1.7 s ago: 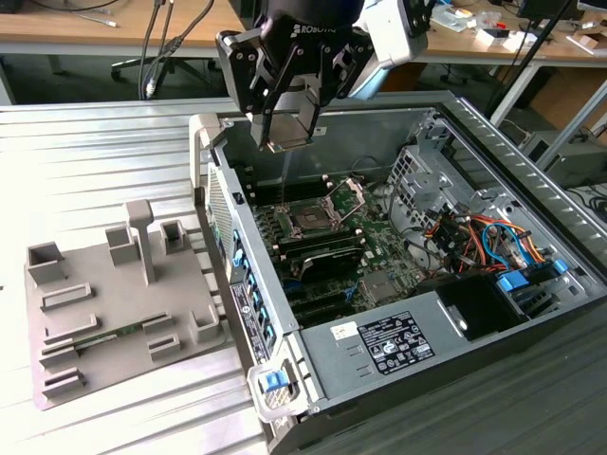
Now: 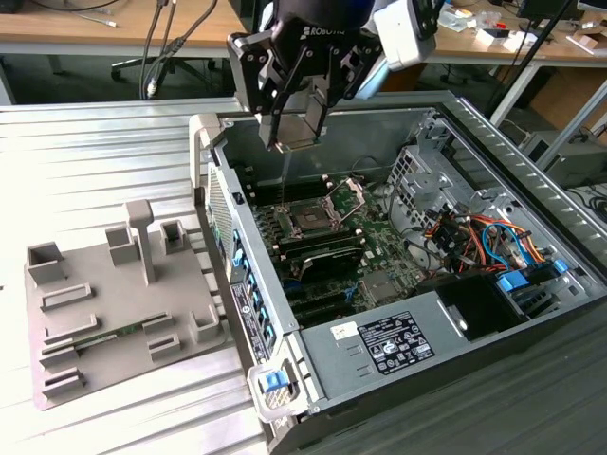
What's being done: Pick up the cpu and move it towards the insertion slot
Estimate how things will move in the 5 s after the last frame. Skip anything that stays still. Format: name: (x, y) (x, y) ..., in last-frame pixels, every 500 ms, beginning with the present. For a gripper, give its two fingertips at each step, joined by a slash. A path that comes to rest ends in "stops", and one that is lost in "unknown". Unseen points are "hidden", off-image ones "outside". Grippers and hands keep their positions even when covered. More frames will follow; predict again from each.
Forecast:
square silver CPU: (295, 132) (297, 132) (299, 132) (302, 132) (303, 132) (305, 132) (308, 132) (310, 133) (313, 133) (316, 133) (319, 133)
gripper: (309, 132)/(270, 140) (310, 132)/(272, 140) (312, 132)/(274, 140) (314, 132)/(276, 140) (316, 133)/(279, 140) (319, 133)/(281, 140) (320, 133)/(283, 140) (322, 133)/(285, 140) (323, 133)/(287, 140) (325, 133)/(289, 140) (330, 133)/(293, 140)

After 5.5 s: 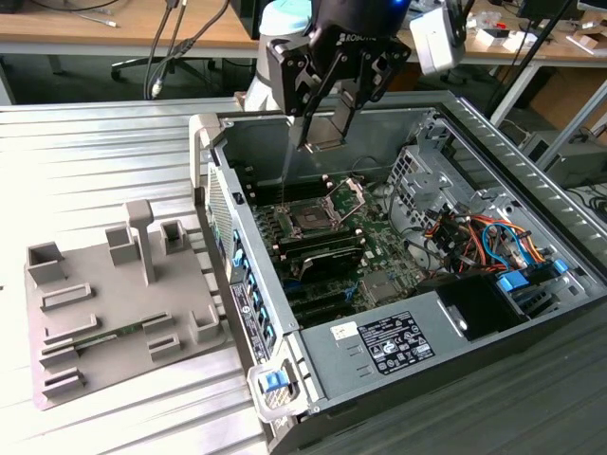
square silver CPU: (322, 133) (325, 133) (327, 133) (328, 133) (330, 133) (331, 133) (333, 134) (334, 134) stops
gripper: (335, 133)/(299, 140) (336, 133)/(301, 140) (337, 133)/(302, 140) (339, 133)/(304, 141) (340, 133)/(306, 141) (342, 133)/(308, 141) (344, 133)/(309, 141) (345, 134)/(311, 141) stops

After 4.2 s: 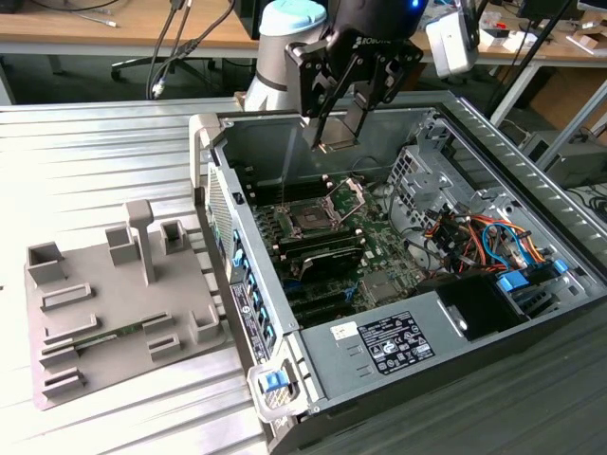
square silver CPU: (337, 134) (338, 134) (340, 134) (341, 134) (342, 134) (344, 134) (345, 135) stops
gripper: (347, 134)/(313, 141) (348, 134)/(314, 141) (349, 134)/(315, 141) (351, 134)/(317, 141) (352, 134)/(318, 141) (353, 134)/(320, 141) (355, 134)/(321, 142) (356, 134)/(323, 142) stops

